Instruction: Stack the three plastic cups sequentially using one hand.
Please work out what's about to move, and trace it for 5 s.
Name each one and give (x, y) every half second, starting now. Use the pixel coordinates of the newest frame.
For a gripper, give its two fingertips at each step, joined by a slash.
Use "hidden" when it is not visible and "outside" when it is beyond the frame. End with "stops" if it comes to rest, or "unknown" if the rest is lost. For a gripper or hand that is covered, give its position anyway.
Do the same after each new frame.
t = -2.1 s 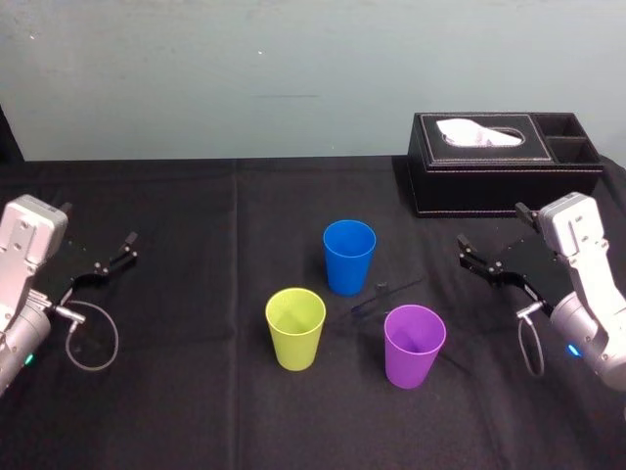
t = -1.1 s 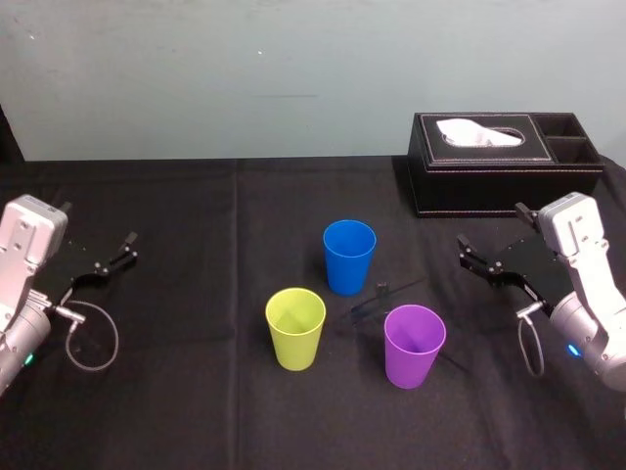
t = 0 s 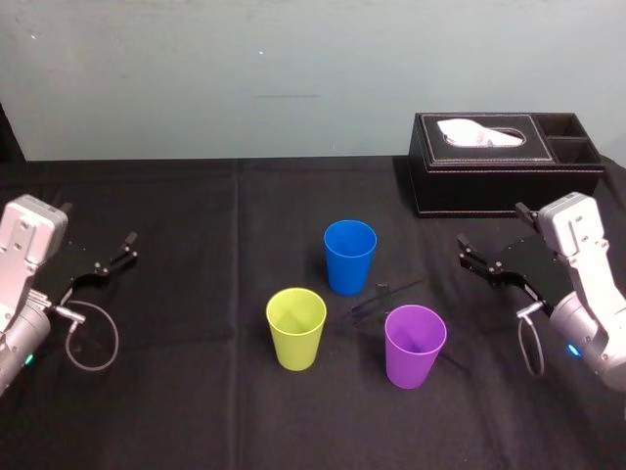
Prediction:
robot's right gripper: (459, 232)/(512, 205) (470, 220)/(525, 192) (487, 233)/(539, 201) (493, 282)/(538, 239) (492, 339)/(528, 286) (471, 372)/(503, 319) (452, 386)/(482, 332) (432, 390)/(462, 338) (422, 383)/(454, 333) (414, 375)/(447, 327) (401, 365)/(434, 319)

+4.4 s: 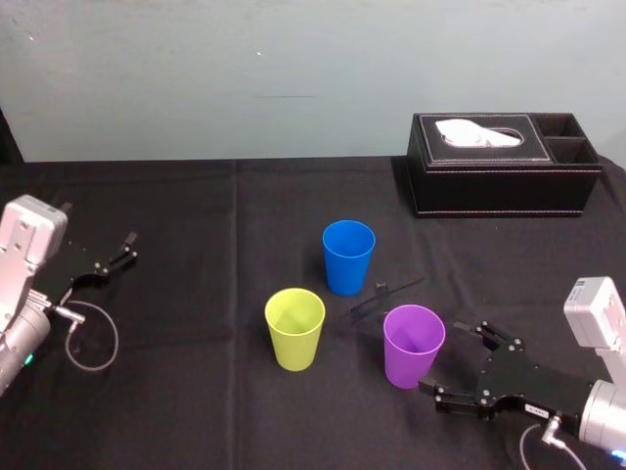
purple plastic cup: (414, 346) (414, 346) (414, 346) (414, 346) (412, 346) (411, 346) (415, 332) (421, 284) (411, 230) (388, 206) (371, 203)
robot's right gripper: (416, 376)/(449, 328) (403, 368)/(436, 321) (389, 364)/(422, 318) (386, 360)/(420, 315) (389, 355)/(416, 318) (390, 353)/(415, 320) (392, 347)/(417, 314) (400, 293)/(429, 261) (387, 228)/(419, 198) (362, 204)/(394, 176) (345, 204)/(377, 177)

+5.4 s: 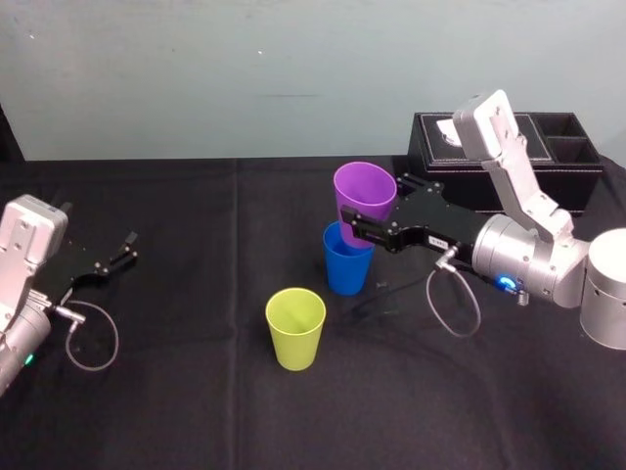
purple plastic cup: (363, 204) (360, 207) (359, 209) (357, 212) (355, 216) (353, 224) (351, 240) (349, 249) stops
robot's right gripper: (340, 206)/(372, 179) (338, 209)/(369, 183) (337, 211)/(368, 185) (333, 213)/(364, 187) (331, 218)/(361, 193) (332, 220)/(363, 195) (328, 225)/(369, 191) (328, 225)/(369, 191) (340, 239)/(381, 200) (343, 301)/(380, 257) (330, 338)/(365, 291)

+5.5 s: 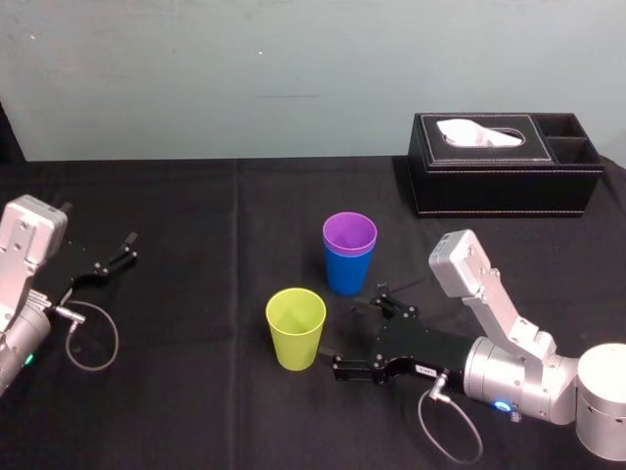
lime green plastic cup: (295, 328) (295, 328) (295, 328) (295, 328) (296, 328) (296, 326) (297, 325) (297, 325) (299, 320) (307, 295) (331, 240)
robot's right gripper: (317, 348)/(351, 302) (306, 352)/(340, 307) (293, 354)/(326, 308) (284, 352)/(318, 306) (279, 344)/(314, 299) (273, 341)/(307, 295) (275, 337)/(304, 299) (277, 334)/(303, 301) (277, 333)/(303, 299) (285, 308)/(313, 274) (308, 246)/(339, 214)

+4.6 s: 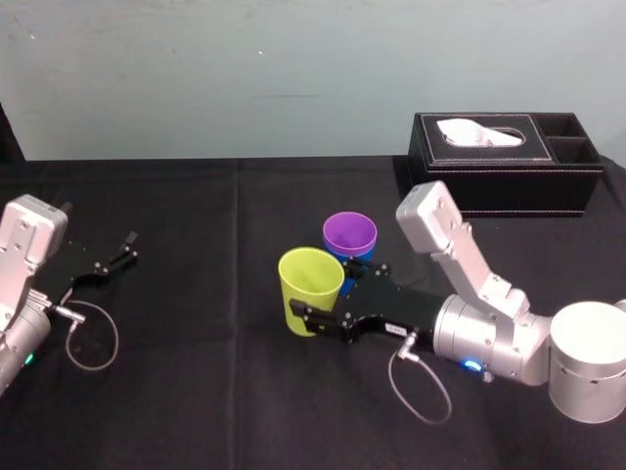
lime green plastic cup: (309, 290) (336, 227) (355, 197) (358, 197) (360, 197) (360, 199) (358, 204) (357, 207) (353, 221) (349, 241) (349, 241)
robot's right gripper: (288, 300)/(316, 265) (313, 234)/(344, 203) (332, 201)/(365, 174) (341, 194)/(374, 170) (338, 199)/(371, 175) (337, 202)/(370, 178) (336, 207)/(368, 183) (334, 214)/(366, 189) (333, 214)/(368, 187) (330, 217)/(373, 185) (341, 212)/(385, 180)

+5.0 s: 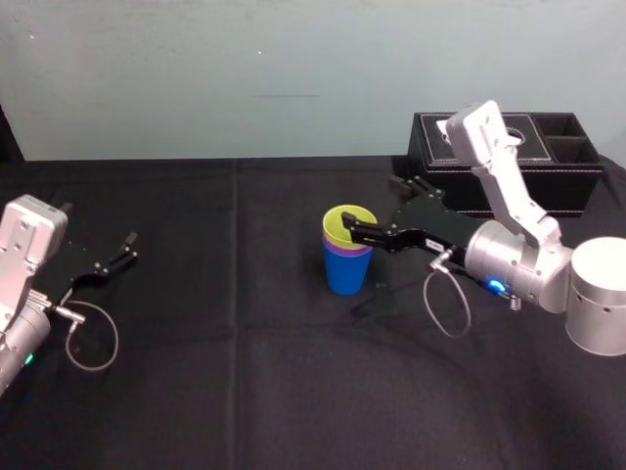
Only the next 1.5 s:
robot's right gripper: (341, 212)/(385, 180) (396, 211)/(444, 181) (433, 236)/(481, 208) (436, 248)/(484, 220)

